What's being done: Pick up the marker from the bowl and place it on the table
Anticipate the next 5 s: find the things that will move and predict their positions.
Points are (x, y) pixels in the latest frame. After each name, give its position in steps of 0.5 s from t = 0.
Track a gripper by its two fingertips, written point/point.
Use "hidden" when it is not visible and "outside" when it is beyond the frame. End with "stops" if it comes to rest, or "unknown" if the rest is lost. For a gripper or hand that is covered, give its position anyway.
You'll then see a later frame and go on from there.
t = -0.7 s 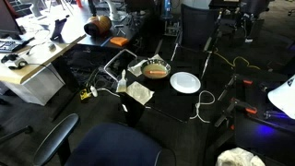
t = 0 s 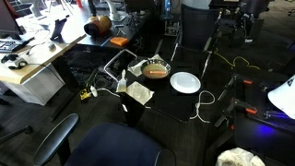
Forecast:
gripper: (236, 38)/(243, 47) (213, 30)/(217, 39) (183, 34)/(183, 42) (166, 46)/(164, 55) (163, 49)/(160, 58) (161, 52)/(158, 61) (158, 58)/(155, 66) (158, 63)/(155, 71) (157, 65)/(154, 73) (156, 66)/(153, 74) (155, 70)/(154, 74)

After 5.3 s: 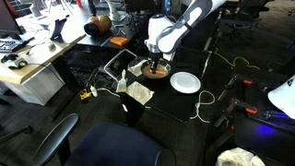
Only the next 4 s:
orange marker: (155, 71) (154, 65) (159, 53) (168, 48) (172, 52) (172, 57) (172, 60) (173, 62) (174, 65)
gripper: (155, 71)/(154, 73) (152, 65)/(151, 67) (156, 51)/(155, 53) (167, 46)/(166, 47) (172, 52)/(171, 53) (171, 56)/(170, 58) (172, 62)/(171, 63) (173, 64)/(172, 65) (172, 60)/(170, 65)

